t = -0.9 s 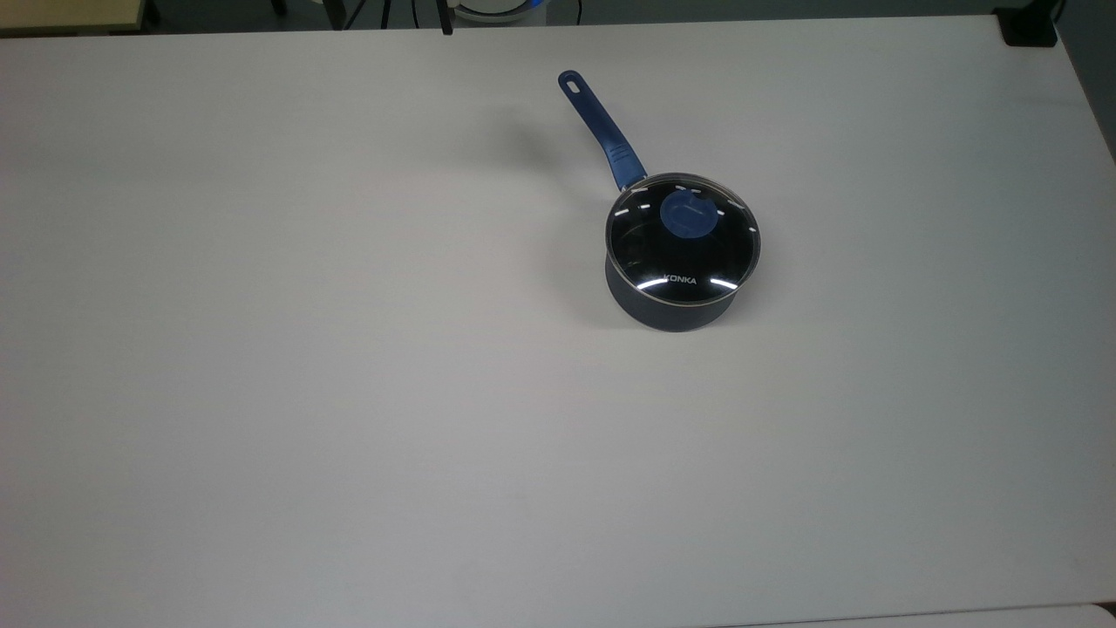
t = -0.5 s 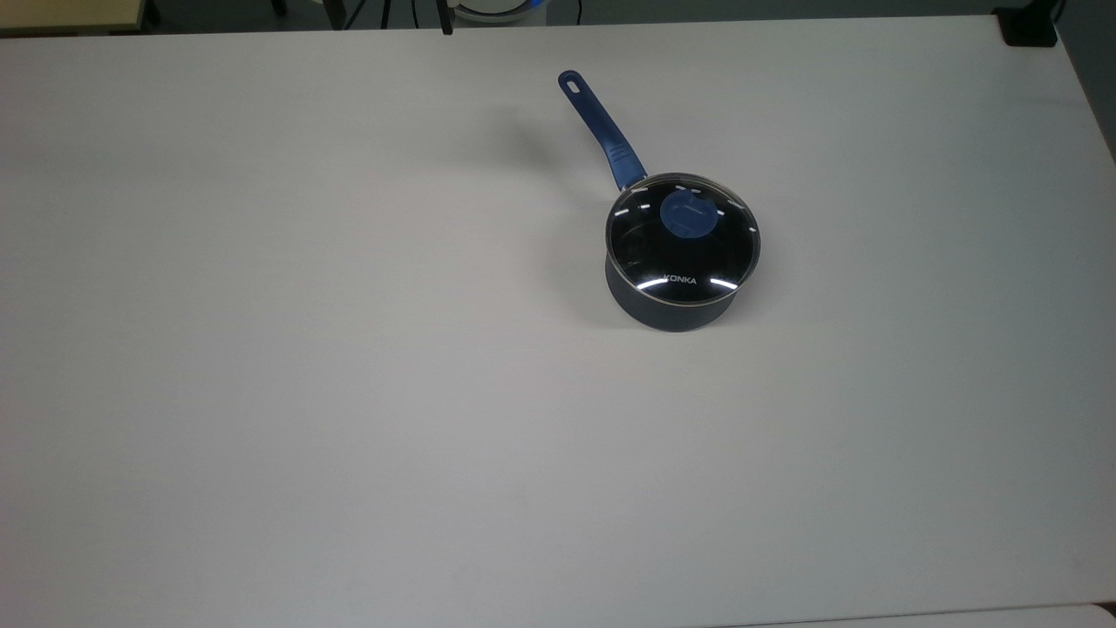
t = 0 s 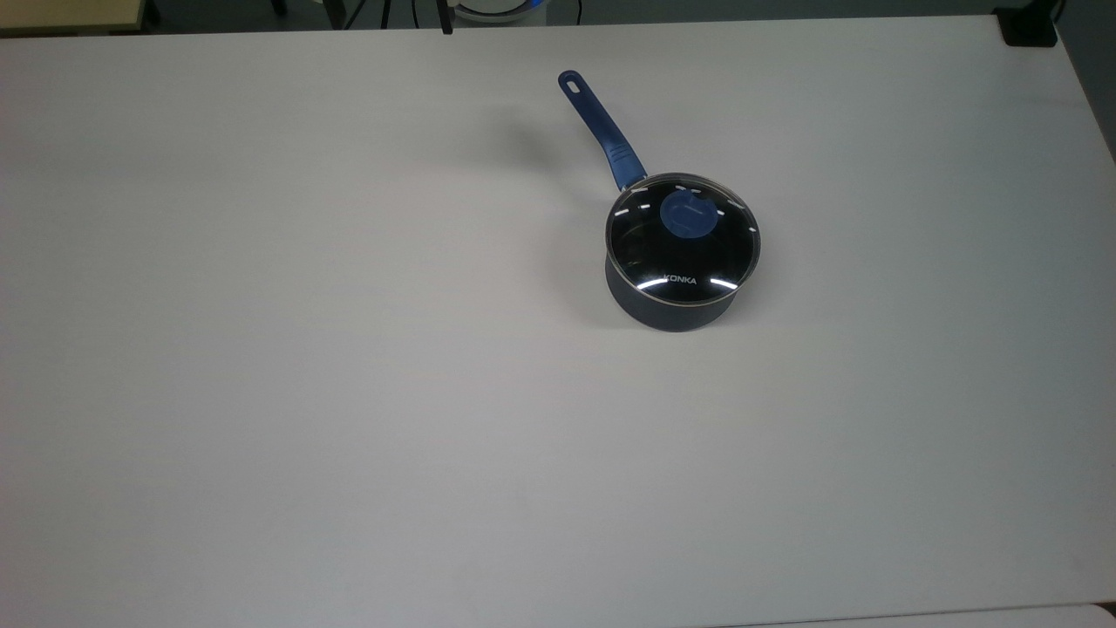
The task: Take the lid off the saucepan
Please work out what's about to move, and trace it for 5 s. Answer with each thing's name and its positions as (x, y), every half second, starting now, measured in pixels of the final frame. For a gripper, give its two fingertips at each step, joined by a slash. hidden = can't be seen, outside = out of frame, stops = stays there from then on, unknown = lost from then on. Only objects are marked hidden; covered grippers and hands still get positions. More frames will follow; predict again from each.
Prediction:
glass lid with blue knob: (682, 237) (682, 237) (682, 237) (682, 237) (682, 237) (682, 237) (682, 237) (682, 233) (586, 200) (415, 191) (394, 227)
gripper: (346, 24)/(444, 27) (349, 24)/(447, 26) (362, 27)/(459, 26) (392, 33)/(489, 26) (571, 114)/(661, 124) (644, 186)/(726, 201) (648, 211)/(725, 229) (662, 220)/(711, 232) (573, 171)/(626, 176) (387, 179)/(432, 180) (371, 222)/(413, 223)

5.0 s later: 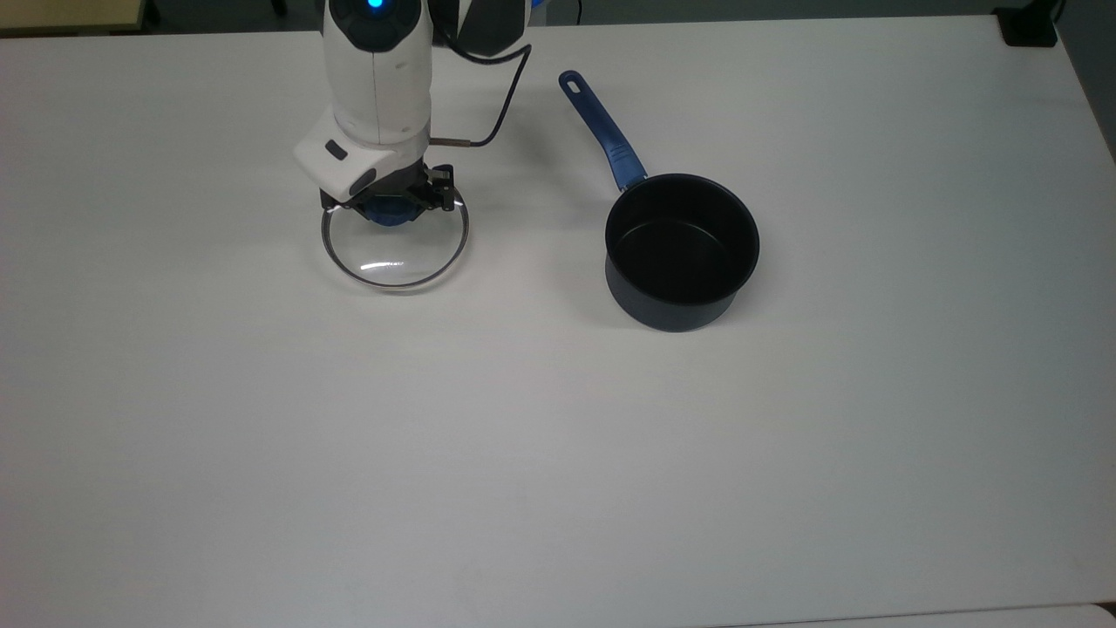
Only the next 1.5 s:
gripper: (371, 222)/(413, 223) (353, 216)/(427, 223) (350, 122)/(438, 143) outside/(461, 2)

